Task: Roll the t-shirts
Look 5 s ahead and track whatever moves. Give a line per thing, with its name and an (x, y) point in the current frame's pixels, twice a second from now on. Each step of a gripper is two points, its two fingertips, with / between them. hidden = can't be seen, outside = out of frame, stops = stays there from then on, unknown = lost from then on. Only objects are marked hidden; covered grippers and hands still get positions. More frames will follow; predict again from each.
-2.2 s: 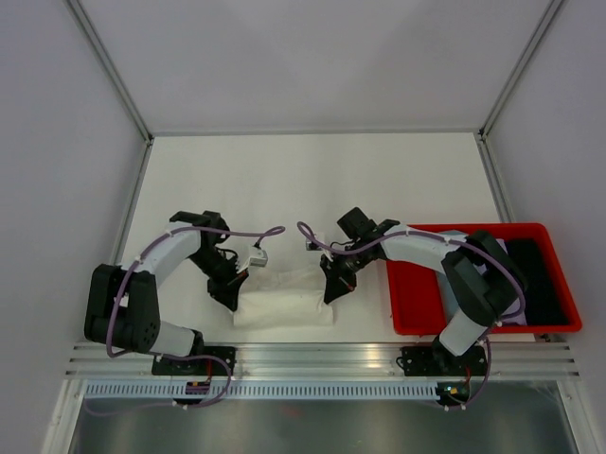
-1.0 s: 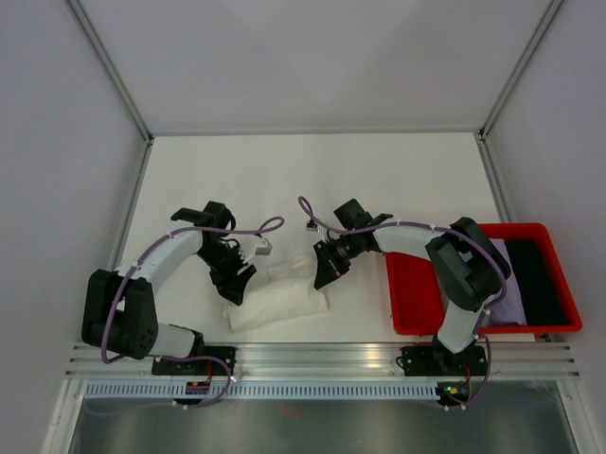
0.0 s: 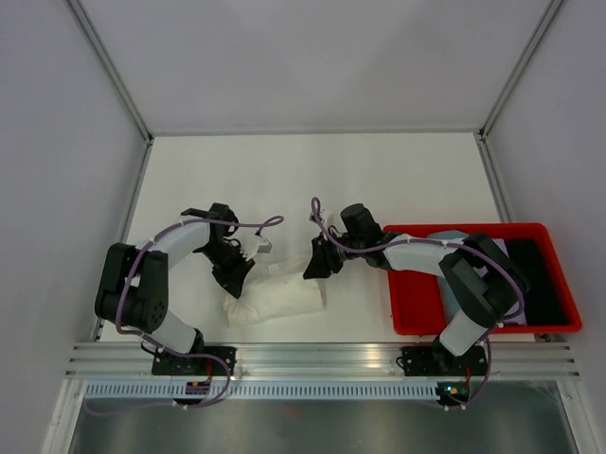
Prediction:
white t-shirt: (275, 292) (277, 287) (282, 280) (281, 279) (280, 278) (278, 278) (273, 278) (271, 277) (279, 288) (283, 300) (286, 301)
robot's left gripper: (238, 294)/(239, 295) (227, 268)/(229, 272) (240, 245)/(245, 270) (240, 282)/(239, 311) (241, 288)/(242, 297) (238, 293)/(238, 293) (239, 295)/(239, 295) (238, 296)/(238, 296) (239, 296)/(238, 300) (240, 289)/(238, 308) (242, 294)/(242, 294)
robot's right gripper: (304, 277)/(308, 272) (316, 271)/(316, 271) (314, 268)/(314, 268) (313, 270)/(313, 270) (313, 268)/(318, 268) (322, 261)/(327, 243) (319, 303)/(315, 282) (315, 283)/(315, 283) (320, 303)/(320, 303) (326, 308)/(326, 308) (327, 301)/(327, 301)

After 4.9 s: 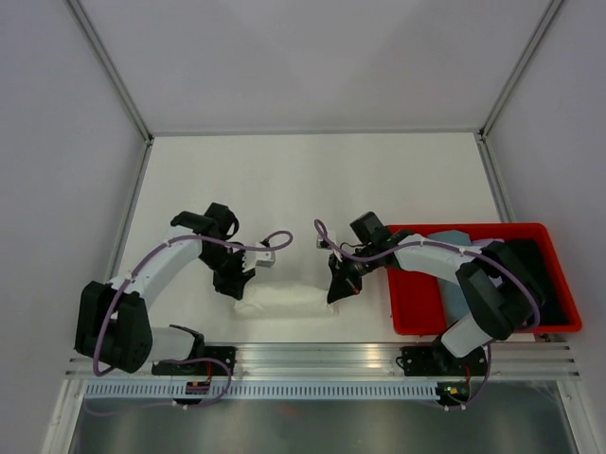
white t-shirt: (285, 301) (290, 301) (285, 294) (283, 292) (283, 293) (283, 292) (283, 289) (282, 285) (282, 283) (285, 297) (283, 295)
robot's left gripper: (242, 293)/(242, 298) (249, 286)/(249, 286) (247, 277)/(247, 277) (247, 277)/(247, 277) (247, 275)/(247, 275) (246, 273)/(247, 273) (246, 272)/(246, 272) (243, 271)/(243, 271) (242, 274)/(242, 274) (241, 286)/(241, 286) (239, 290)/(239, 290)
robot's right gripper: (327, 300)/(327, 300) (334, 306)/(334, 305) (326, 227)/(342, 210) (295, 280)/(300, 248) (275, 300)/(279, 269) (280, 307)/(285, 278) (284, 301)/(289, 275) (321, 287)/(331, 270) (315, 276)/(319, 271) (325, 295)/(325, 295) (326, 283)/(332, 284)

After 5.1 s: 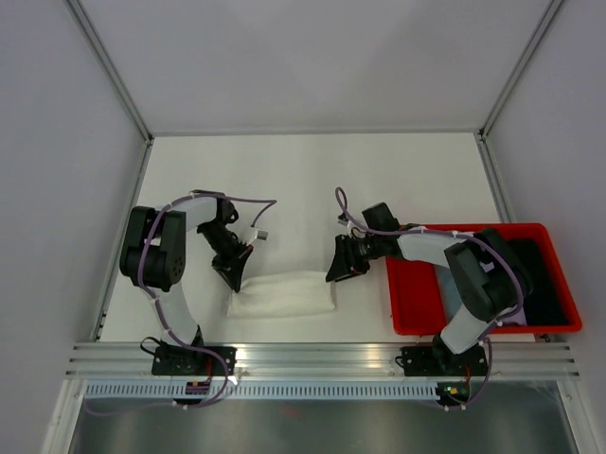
white t-shirt: (282, 294) (280, 294) (279, 294) (279, 294) (278, 294) (281, 292) (301, 287) (328, 281) (338, 272) (375, 240) (413, 262)
robot's left gripper: (238, 290)/(238, 290) (238, 288)/(238, 288) (238, 284)/(238, 284) (238, 283)/(238, 283) (237, 281)/(237, 281) (233, 267)/(241, 272) (232, 243)/(241, 249) (234, 238)/(243, 243) (235, 238)/(244, 243) (237, 236)/(245, 241) (240, 235)/(249, 240)
robot's right gripper: (326, 279)/(334, 279) (281, 282)/(288, 250) (273, 305)/(276, 274) (275, 309)/(279, 279) (274, 310)/(277, 284) (274, 298)/(277, 287) (302, 287)/(308, 278) (326, 281)/(334, 273) (333, 273)/(341, 266) (349, 225)/(360, 221) (406, 254)/(418, 253)

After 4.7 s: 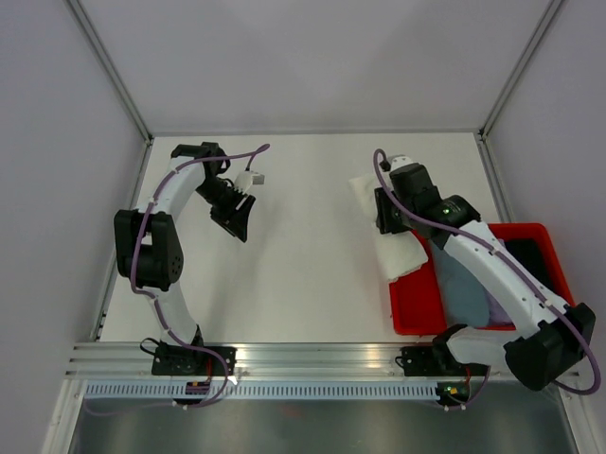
white t-shirt: (389, 228) (416, 269) (416, 277) stops
robot's left gripper: (238, 235)/(246, 240) (241, 235)/(249, 240) (242, 234)/(250, 238) (241, 234)/(249, 238) (242, 235)/(250, 240) (239, 237)/(247, 241) (237, 237)/(245, 240) (233, 238)/(242, 241) (227, 228)/(237, 233) (209, 228)/(221, 232) (208, 228)/(220, 231)
robot's right gripper: (377, 223)/(389, 220) (409, 263)/(421, 263) (406, 274)/(418, 275) (399, 268)/(426, 269) (415, 281)/(415, 281) (422, 287)/(422, 287) (435, 294)/(435, 294) (441, 290)/(441, 290) (419, 180)/(451, 196) (465, 201)/(497, 217) (457, 203)/(489, 218)

